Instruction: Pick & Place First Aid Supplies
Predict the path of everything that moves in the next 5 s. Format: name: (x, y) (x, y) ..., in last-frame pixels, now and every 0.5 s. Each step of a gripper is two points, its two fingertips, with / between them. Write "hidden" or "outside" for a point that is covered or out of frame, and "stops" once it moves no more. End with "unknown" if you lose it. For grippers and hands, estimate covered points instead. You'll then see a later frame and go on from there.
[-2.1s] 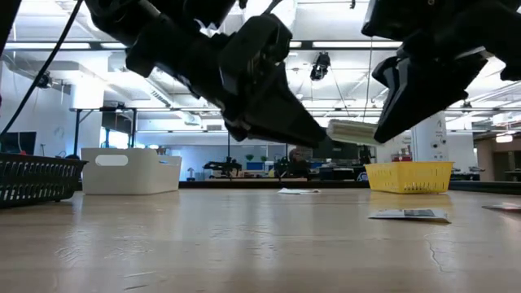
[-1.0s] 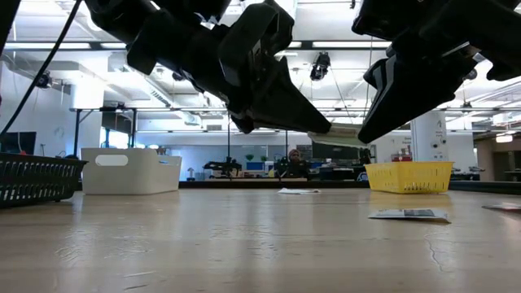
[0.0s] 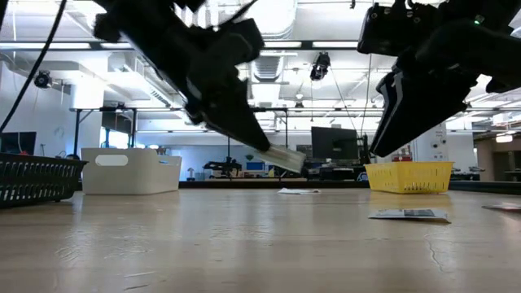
wrapped adhesive bandage: (279, 157) (205, 121) (142, 112) (85, 118) (28, 125) (5, 146) hidden hidden hidden hidden hidden
robot's left gripper: (268, 145)/(268, 145) (196, 106)/(196, 106) (131, 97)/(131, 97) (66, 107)/(66, 107) (21, 111)/(21, 111) (0, 130)/(1, 130) outside/(2, 132) (93, 65)/(94, 62) (202, 49)/(204, 43) (270, 80)/(273, 77) (329, 117)/(329, 117)
robot's right gripper: (378, 153)/(374, 151) (384, 155)/(381, 155) (384, 156)/(382, 155) (384, 156)/(382, 155) (384, 156)/(382, 155) (384, 155)/(381, 155) (386, 156)/(384, 156) (419, 163)/(416, 163) (461, 164)/(457, 164) (455, 162)/(451, 162) (421, 155)/(419, 155)

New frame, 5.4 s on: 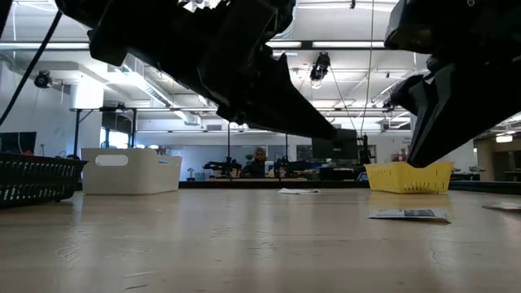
square wipe packet: (409, 215) (409, 215) (409, 215) (383, 215) (330, 214) (325, 211) (320, 208) stops
robot's left gripper: (331, 130)/(331, 130) (308, 141)/(308, 141) (304, 145)/(304, 145) (298, 153)/(298, 153) (301, 176)/(301, 176) (300, 204)/(300, 204) (284, 218)/(284, 218) (281, 223)/(281, 223) (280, 225)/(280, 225) (280, 224)/(280, 224) (286, 221)/(286, 221)
robot's right gripper: (415, 163)/(412, 163) (416, 178)/(415, 178) (415, 188)/(414, 188) (396, 215)/(395, 214) (342, 215)/(342, 214) (336, 200)/(336, 200) (390, 147)/(387, 147) (409, 149)/(397, 147) (412, 213)/(384, 196) (367, 218)/(348, 199) (351, 224)/(336, 209)

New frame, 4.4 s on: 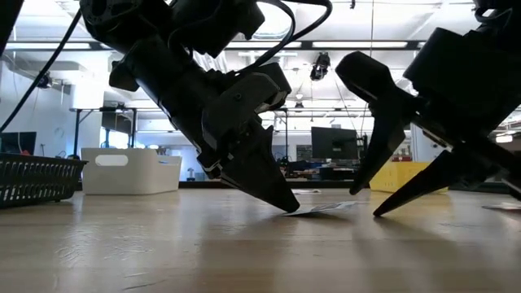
square wipe packet: (320, 208) (320, 208) (326, 208) (328, 203) (335, 191) (354, 138) (357, 131) (335, 121) (330, 119) (316, 130) (314, 126)
robot's left gripper: (280, 224)/(280, 224) (283, 222)/(283, 222) (297, 215)/(297, 214) (301, 210)/(301, 210) (286, 174)/(286, 174) (288, 134)/(288, 134) (300, 120)/(300, 120) (307, 110)/(309, 108) (308, 109)/(308, 109) (286, 134)/(286, 134) (301, 110)/(301, 110)
robot's right gripper: (371, 213)/(352, 195) (353, 225)/(337, 209) (345, 221)/(333, 208) (336, 209)/(333, 206) (346, 191)/(346, 191) (367, 136)/(367, 136) (377, 130)/(377, 130) (345, 118)/(345, 118) (344, 117)/(343, 117) (359, 115)/(353, 115) (330, 104)/(328, 104)

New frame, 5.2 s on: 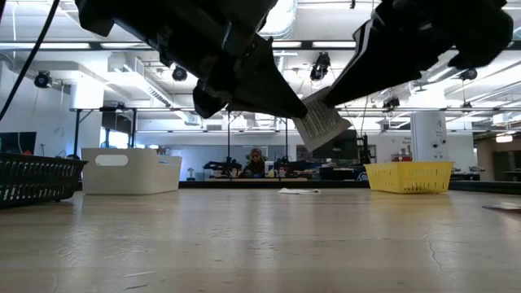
square wipe packet: (319, 119) (316, 120) (272, 112) (218, 104) (175, 118) (144, 140) hidden hidden hidden hidden hidden
robot's left gripper: (301, 110)/(301, 110) (302, 111)/(302, 111) (282, 132)/(282, 132) (210, 101)/(210, 101) (168, 113)/(168, 113) (137, 135)/(137, 135) (130, 139)/(135, 139) (165, 111)/(170, 111) (211, 86)/(214, 84) (230, 123)/(232, 121) (208, 118)/(207, 113)
robot's right gripper: (325, 102)/(325, 101) (330, 107)/(330, 107) (334, 110)/(334, 110) (347, 109)/(347, 109) (351, 108)/(351, 108) (352, 110)/(352, 110) (353, 110)/(353, 110) (385, 110)/(385, 110) (451, 139)/(451, 139) outside outside

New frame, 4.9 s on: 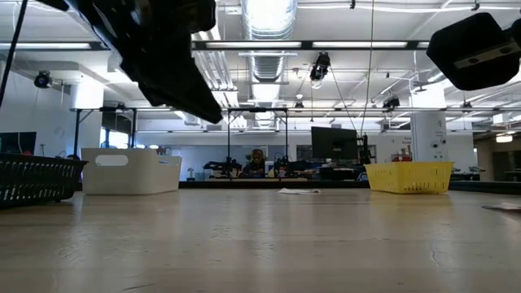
wrapped adhesive bandage: hidden hidden hidden hidden hidden hidden (513, 233) (506, 214) (479, 129) (424, 35) (384, 15)
robot's left gripper: (218, 117)/(219, 112) (176, 124)/(174, 120) (171, 127)/(169, 123) (178, 125)/(176, 122) (178, 125)/(177, 122) (180, 125)/(179, 122) (181, 125)/(180, 122) (181, 125)/(180, 122) (183, 124)/(182, 121) (223, 82)/(221, 77) (269, 67)/(267, 63)
robot's right gripper: outside outside outside outside outside outside outside outside (509, 121)/(509, 121) (423, 30)/(423, 30) outside

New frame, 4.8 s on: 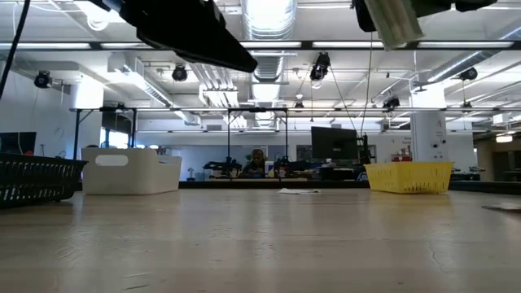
wrapped adhesive bandage: (392, 15) (372, 16) (354, 18) (342, 27) (330, 36) (297, 66) (208, 94) (100, 104) (30, 123) (5, 141) hidden
robot's left gripper: (249, 65)/(246, 61) (305, 39)/(305, 34) outside outside outside (311, 24)/(311, 24) (214, 85)/(214, 85) (122, 85)/(122, 85) (55, 104)/(55, 104) (21, 136)/(21, 136) (13, 139)/(14, 139)
robot's right gripper: outside outside outside (330, 8)/(330, 8) (329, 10)/(328, 10) (328, 20)/(326, 22) (337, 57)/(327, 67) (340, 59)/(332, 66) (342, 67)/(335, 72) (346, 75)/(339, 81) (348, 81)/(341, 85)

